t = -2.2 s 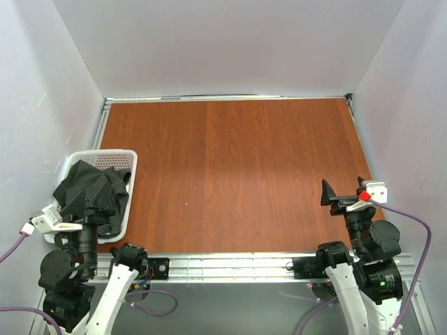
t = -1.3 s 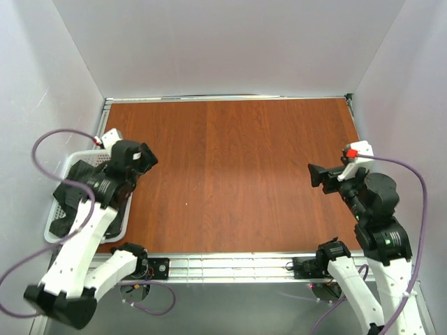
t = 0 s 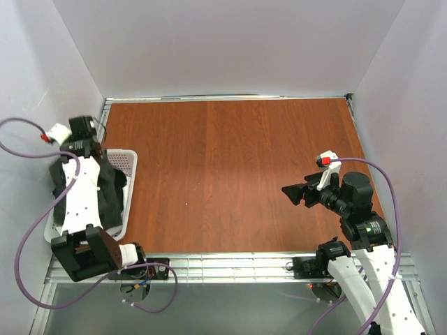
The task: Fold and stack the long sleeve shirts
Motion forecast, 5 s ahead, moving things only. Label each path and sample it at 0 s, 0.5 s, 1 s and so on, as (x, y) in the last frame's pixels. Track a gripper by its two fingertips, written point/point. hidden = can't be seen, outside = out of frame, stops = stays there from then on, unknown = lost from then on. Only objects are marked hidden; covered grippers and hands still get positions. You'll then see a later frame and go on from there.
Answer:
dark pinstriped long sleeve shirt: (88, 187) (169, 114) (282, 126) (260, 197) (260, 197) (260, 197) (260, 197) (278, 163) (280, 152) (270, 159) (267, 162)
left gripper: (99, 155)/(93, 154) (201, 73)/(195, 70) (292, 97)/(288, 94) (243, 156)/(241, 148) (210, 193)/(209, 178) (205, 172)/(203, 154) (199, 172)/(197, 154) (192, 165)/(188, 148) (181, 160)/(175, 144) (188, 166)/(180, 151) (208, 179)/(201, 166)
right gripper: (281, 188)/(305, 177) (285, 184)/(310, 174) (295, 178)/(323, 169) (290, 182)/(314, 174) (271, 190)/(279, 177) (251, 170)/(254, 161) (253, 163)/(254, 158) (275, 107)/(276, 102) (240, 128)/(240, 122) (224, 168)/(224, 160) (251, 177)/(253, 168)

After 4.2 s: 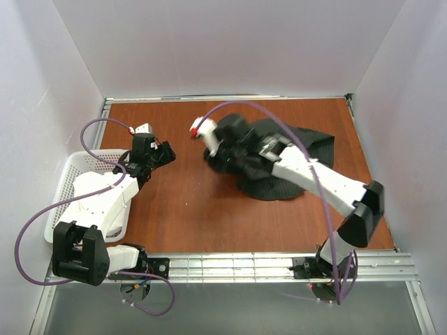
dark pinstriped long sleeve shirt: (272, 158) (269, 160) (265, 163) (262, 165) (262, 165) (263, 165) (256, 165) (245, 166) (237, 171) (236, 179) (235, 180)
left gripper: (175, 158)/(168, 142) (196, 171)/(188, 157) (217, 184)/(209, 172) (237, 197)/(230, 187) (243, 195)/(236, 187) (248, 193)/(242, 187) (228, 175)/(223, 170) (191, 146)/(188, 140) (165, 133)/(165, 126) (166, 135)/(163, 122) (179, 148)/(170, 132)
right gripper: (208, 162)/(207, 155) (235, 171)/(236, 163) (261, 181)/(265, 171) (288, 191)/(294, 179) (290, 192)/(295, 181) (292, 193)/(297, 184) (297, 195)/(301, 187) (302, 197)/(306, 190) (303, 201)/(309, 194) (298, 200)/(308, 189) (294, 191)/(304, 175)

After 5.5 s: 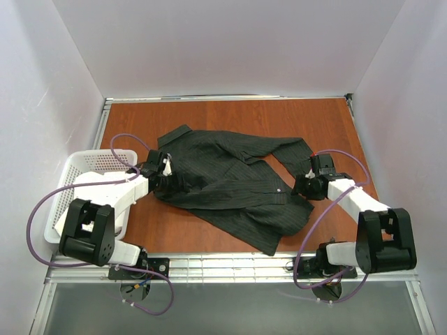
dark pinstriped long sleeve shirt: (235, 181) (236, 186) (239, 186) (238, 186) (238, 187) (237, 187) (237, 186) (237, 181) (231, 173) (228, 170) (228, 170)
left gripper: (187, 191)/(183, 180) (188, 200)/(186, 193) (186, 190)/(184, 176) (190, 192)/(185, 178) (194, 194)/(186, 180) (193, 168)/(188, 157) (217, 158)/(214, 149) (232, 149)/(230, 142) (218, 137)/(214, 128) (230, 147)/(230, 133) (247, 192)/(249, 180)
right gripper: (292, 194)/(298, 177) (307, 162)/(310, 153) (308, 140)/(312, 128) (311, 129)/(315, 119) (314, 118)/(319, 109) (300, 126)/(305, 111) (283, 164)/(289, 145) (276, 192)/(281, 176) (282, 182)/(286, 169) (297, 169)/(301, 152) (295, 167)/(298, 150)

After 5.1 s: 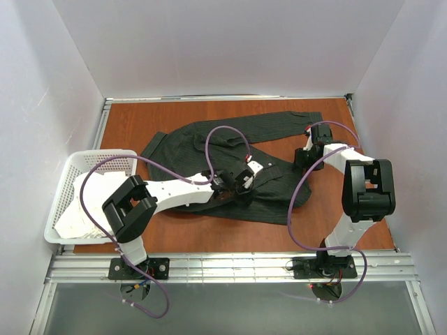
dark pinstriped long sleeve shirt: (228, 170) (228, 170) (236, 168) (258, 165) (256, 170) (256, 170) (254, 170) (254, 170) (251, 169) (241, 169) (238, 170)
left gripper: (250, 202)/(251, 191) (241, 201)/(243, 195) (237, 201)/(240, 196) (232, 222)/(236, 217) (225, 197)/(239, 194) (197, 182)/(201, 170) (178, 185)/(188, 174) (219, 150)/(219, 137) (215, 139)/(213, 130) (198, 142)/(195, 135) (219, 177)/(216, 162)
right gripper: (293, 167)/(296, 150) (293, 157)/(294, 149) (305, 141)/(307, 134) (318, 109)/(321, 102) (299, 133)/(302, 116) (261, 200)/(263, 183) (264, 217)/(265, 203) (287, 197)/(291, 179) (296, 198)/(304, 183) (303, 198)/(309, 190) (289, 164)/(297, 148)

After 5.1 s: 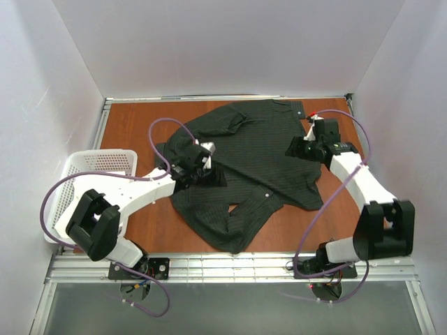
left gripper: (226, 186)/(222, 168) (216, 220)/(219, 206) (212, 222)/(213, 208) (210, 190)/(206, 172) (200, 187)/(197, 169) (197, 192)/(195, 175) (196, 201)/(193, 185) (188, 206)/(188, 191) (177, 209)/(183, 196) (166, 213)/(177, 202) (170, 217)/(178, 207)
right gripper: (286, 155)/(294, 137) (288, 145)/(293, 128) (302, 145)/(306, 130) (323, 175)/(332, 159) (314, 197)/(321, 185) (324, 190)/(332, 176) (315, 181)/(327, 167) (311, 183)/(323, 168) (309, 188)/(320, 171) (307, 193)/(318, 175) (290, 197)/(299, 178)

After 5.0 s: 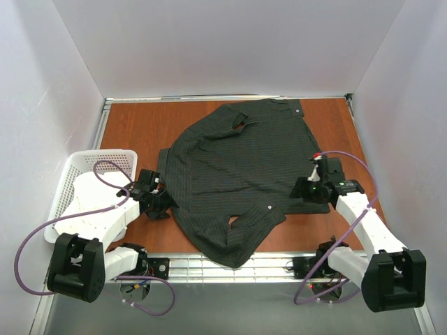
dark pinstriped long sleeve shirt: (244, 176) (244, 176) (244, 179) (244, 179) (244, 179) (244, 179) (244, 181) (246, 174) (249, 166) stops
left gripper: (170, 217)/(178, 207) (172, 217)/(179, 208) (172, 215)/(179, 206) (172, 215)/(180, 206) (174, 218)/(181, 211) (179, 218)/(184, 212) (179, 219)/(182, 216) (179, 203)/(182, 200) (179, 187)/(182, 183) (182, 182)/(184, 176) (189, 161)/(182, 148)
right gripper: (290, 197)/(299, 178) (263, 219)/(265, 200) (270, 234)/(275, 220) (281, 212)/(289, 190) (322, 204)/(333, 191) (318, 205)/(325, 195) (322, 207)/(324, 200) (326, 186)/(328, 178) (330, 165)/(331, 157) (330, 164)/(330, 151) (325, 151)/(337, 135)

